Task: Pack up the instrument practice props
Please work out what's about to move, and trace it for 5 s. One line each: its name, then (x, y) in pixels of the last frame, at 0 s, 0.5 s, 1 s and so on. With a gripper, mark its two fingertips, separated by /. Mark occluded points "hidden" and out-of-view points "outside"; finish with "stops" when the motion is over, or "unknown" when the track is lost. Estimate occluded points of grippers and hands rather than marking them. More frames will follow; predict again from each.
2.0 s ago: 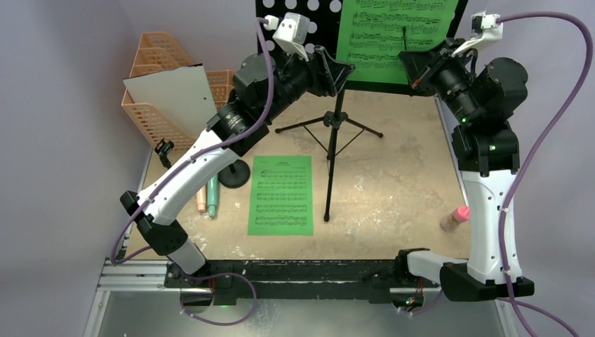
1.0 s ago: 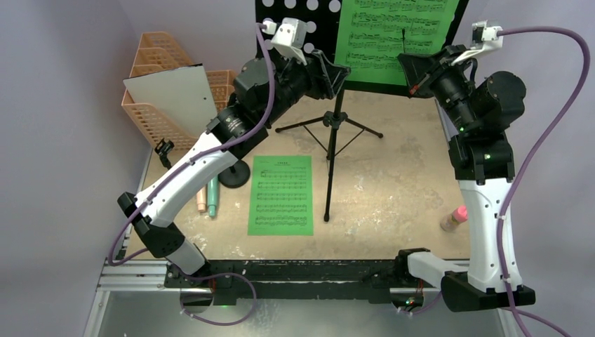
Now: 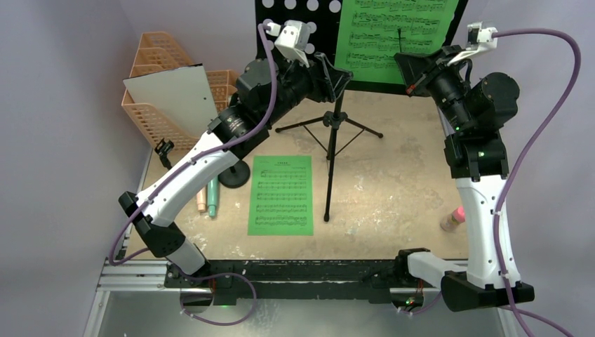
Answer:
green sheet music: (392, 40) (394, 38) (395, 38) (399, 38) (402, 38) (402, 38) (402, 38) (402, 38) stops
robot's left gripper: (332, 67)/(350, 72) (334, 63)/(353, 68) (330, 61)/(351, 66) (339, 62)/(359, 68) (338, 63)/(358, 69) (334, 62)/(353, 68) (349, 67)/(368, 75) (369, 72)/(388, 80) (382, 64)/(401, 72) (394, 63)/(411, 69) (401, 60)/(403, 60)
robot's right gripper: (400, 53)/(400, 53) (398, 52)/(398, 52) (398, 51)/(398, 51) (394, 53)/(394, 53) (391, 55)/(396, 55) (402, 58)/(419, 58) (428, 43)/(451, 48) (455, 47)/(478, 53) (444, 48)/(467, 47) (439, 46)/(457, 44) (436, 46)/(451, 43)

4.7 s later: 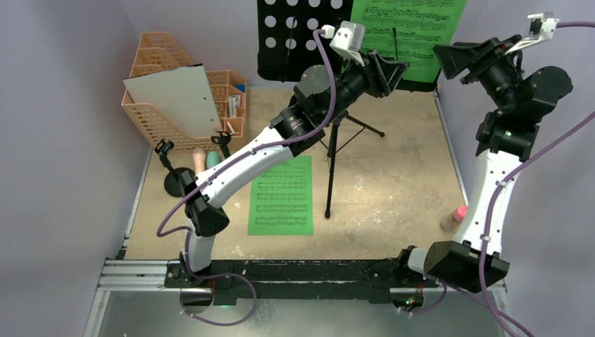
green sheet music: (404, 39) (408, 39) (414, 39) (422, 39) (439, 37) (457, 39) (448, 65) (439, 90) (415, 141) (383, 179) (367, 181)
robot's left gripper: (395, 59)/(408, 62) (403, 60)/(404, 61) (400, 62)/(402, 62) (395, 64)/(397, 64) (392, 65)/(394, 65) (374, 64)/(388, 67) (343, 61)/(362, 68) (336, 96)/(353, 106) (315, 122)/(331, 133) (299, 147)/(317, 157) (320, 168)/(331, 188)
robot's right gripper: (438, 45)/(455, 43) (437, 45)/(450, 43) (444, 46)/(447, 45) (453, 44)/(453, 44) (479, 39)/(479, 39) (504, 38)/(504, 38) (504, 64)/(504, 64) (470, 112)/(470, 112) (435, 156)/(435, 156) (393, 169)/(393, 169) (381, 165)/(381, 165)

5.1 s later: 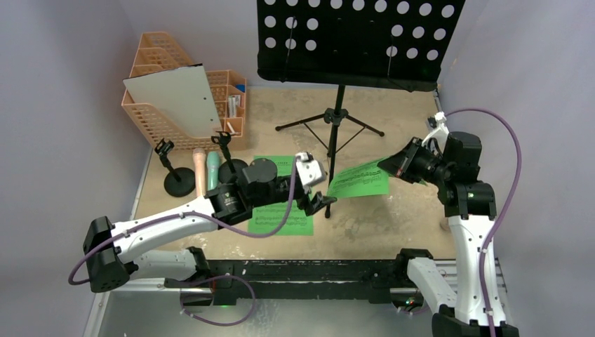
green sheet music: (364, 180) (373, 175) (372, 173) (372, 173) (382, 172) (366, 171) (334, 170) (303, 167) (288, 164) (283, 181) (282, 191)
robot's left gripper: (328, 175)/(337, 199) (348, 182)/(353, 210) (352, 174)/(360, 197) (354, 172)/(360, 185) (355, 176)/(356, 177) (340, 164)/(341, 165) (304, 159)/(305, 160) (283, 141)/(283, 142) (284, 126)/(285, 127) (279, 153)/(280, 154) (282, 190)/(282, 191)
robot's right gripper: (380, 163)/(380, 163) (378, 158)/(378, 158) (378, 156)/(378, 156) (379, 156)/(379, 156) (379, 156)/(380, 156) (377, 151)/(393, 152) (376, 151)/(396, 149) (374, 151)/(394, 150) (372, 150)/(391, 149) stops

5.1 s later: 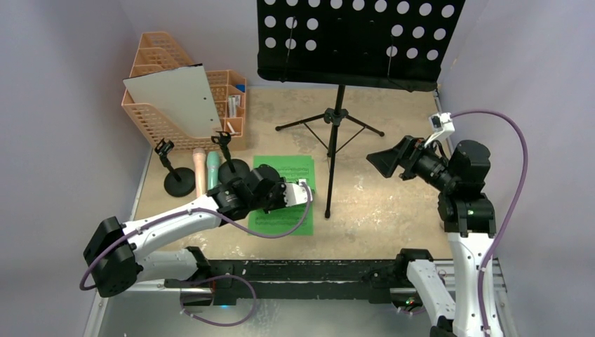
robot's left gripper: (284, 195)/(284, 196) (281, 202)/(281, 204) (281, 205)/(281, 206) (283, 205)/(284, 207) (282, 204)/(285, 213) (285, 215)/(287, 225) (284, 190)/(293, 205) (286, 154)/(308, 168) (294, 133)/(315, 146) (303, 122)/(320, 136) (312, 117)/(326, 137)
robot's right gripper: (369, 154)/(388, 153) (368, 155)/(387, 153) (367, 157)/(385, 156) (366, 157)/(385, 157) (366, 157)/(385, 156) (365, 157)/(383, 157) (361, 154)/(377, 151) (349, 130)/(368, 120) (335, 105)/(352, 95) (331, 102)/(336, 99) (338, 106)/(341, 104)

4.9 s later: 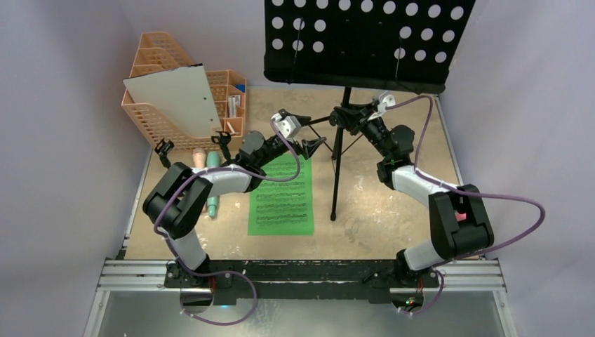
black tripod music stand: (362, 58) (365, 61) (365, 61) (365, 61) (364, 61) (364, 61) (370, 63) (373, 64) (376, 63) stops
robot's left gripper: (311, 118)/(325, 138) (327, 117)/(337, 138) (336, 120)/(340, 134) (335, 120)/(338, 130) (337, 119)/(340, 129) (336, 119)/(338, 127) (339, 123)/(342, 131) (338, 126)/(343, 130) (337, 120)/(338, 119) (323, 119)/(336, 127) (336, 124)/(343, 141)
robot's right gripper: (338, 105)/(340, 103) (339, 109)/(343, 107) (339, 109)/(343, 107) (339, 109)/(343, 107) (338, 108)/(342, 106) (338, 108)/(341, 106) (343, 112)/(347, 110) (345, 114)/(348, 111) stops

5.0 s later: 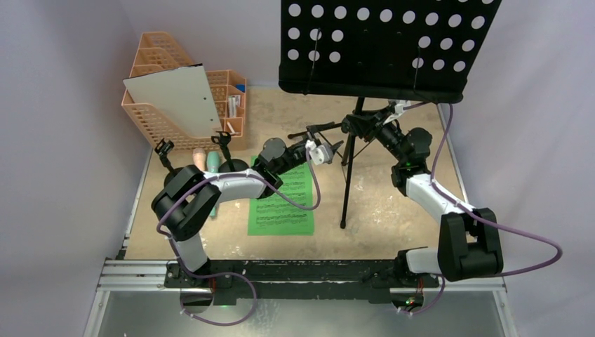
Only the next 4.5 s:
robot's left gripper: (335, 124)/(343, 141) (342, 122)/(346, 135) (347, 125)/(348, 132) (349, 123)/(351, 131) (349, 124)/(352, 132) (348, 127)/(351, 134) (349, 121)/(353, 134) (349, 125)/(350, 137) (352, 123)/(352, 133) (352, 124)/(352, 131)

